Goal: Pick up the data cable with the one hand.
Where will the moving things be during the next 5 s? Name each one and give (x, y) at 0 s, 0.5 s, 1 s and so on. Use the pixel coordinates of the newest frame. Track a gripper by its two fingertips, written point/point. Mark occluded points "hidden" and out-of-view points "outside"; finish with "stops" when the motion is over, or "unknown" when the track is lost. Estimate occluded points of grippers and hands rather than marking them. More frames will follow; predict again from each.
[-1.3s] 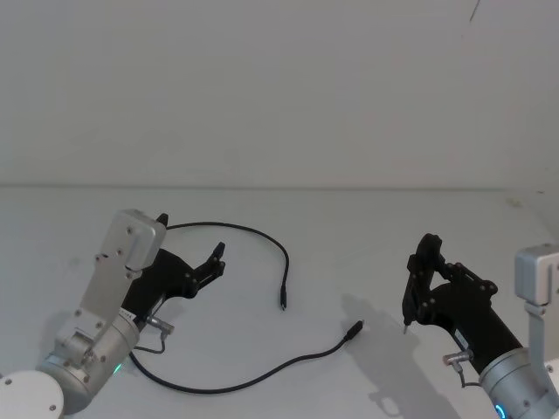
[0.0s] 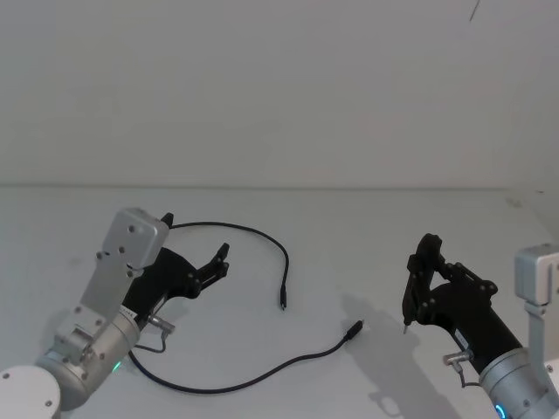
black data cable: (217, 309) (217, 309) (217, 309) (217, 309) (217, 309) (217, 309) (217, 309) (217, 309) (217, 309) (215, 306) (226, 298)
black test pen with metal tip: (418, 279) (418, 279) (418, 278) (418, 276) (418, 276) (418, 276) (418, 276) (418, 278) (418, 279) (418, 279) (418, 258)
robot's left gripper: (173, 211)/(227, 243) (196, 213)/(244, 252) (227, 233)/(264, 280) (252, 271)/(280, 319) (271, 301)/(298, 348) (280, 317)/(308, 363) (285, 324)/(313, 371) (291, 334)/(310, 367) (296, 345)/(303, 356) (298, 348)/(300, 351) (315, 327)/(317, 330)
robot's right gripper: (414, 260)/(431, 256) (414, 260)/(431, 256) (414, 260)/(431, 256) (414, 260)/(431, 256) (414, 260)/(431, 256) (414, 260)/(431, 256) (414, 260)/(431, 256) (414, 260)/(431, 256) (414, 260)/(431, 256) (415, 260)/(431, 255) (416, 237)/(433, 233)

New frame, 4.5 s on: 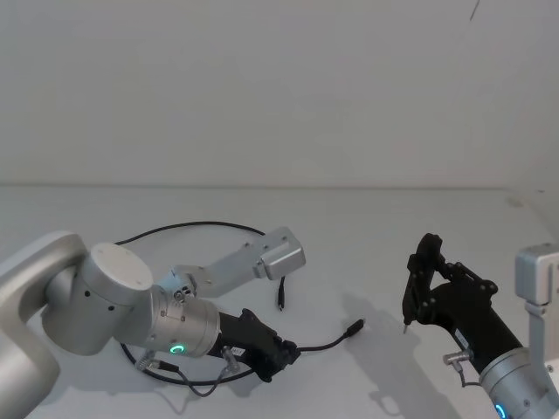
black data cable: (215, 306) (226, 298) (233, 294) (236, 292) stops
black test pen with metal tip: (418, 279) (418, 258) (428, 237) (440, 224) (441, 220) (437, 216) (434, 215) stops
robot's left gripper: (298, 348)/(300, 351) (315, 327)/(317, 330) (325, 311)/(326, 315) (327, 306)/(329, 310) stops
robot's right gripper: (415, 260)/(431, 255) (416, 237)/(433, 233) (426, 215)/(442, 211) (440, 202)/(457, 197) (439, 200)/(456, 194) (436, 195)/(452, 190) (433, 197)/(449, 191) stops

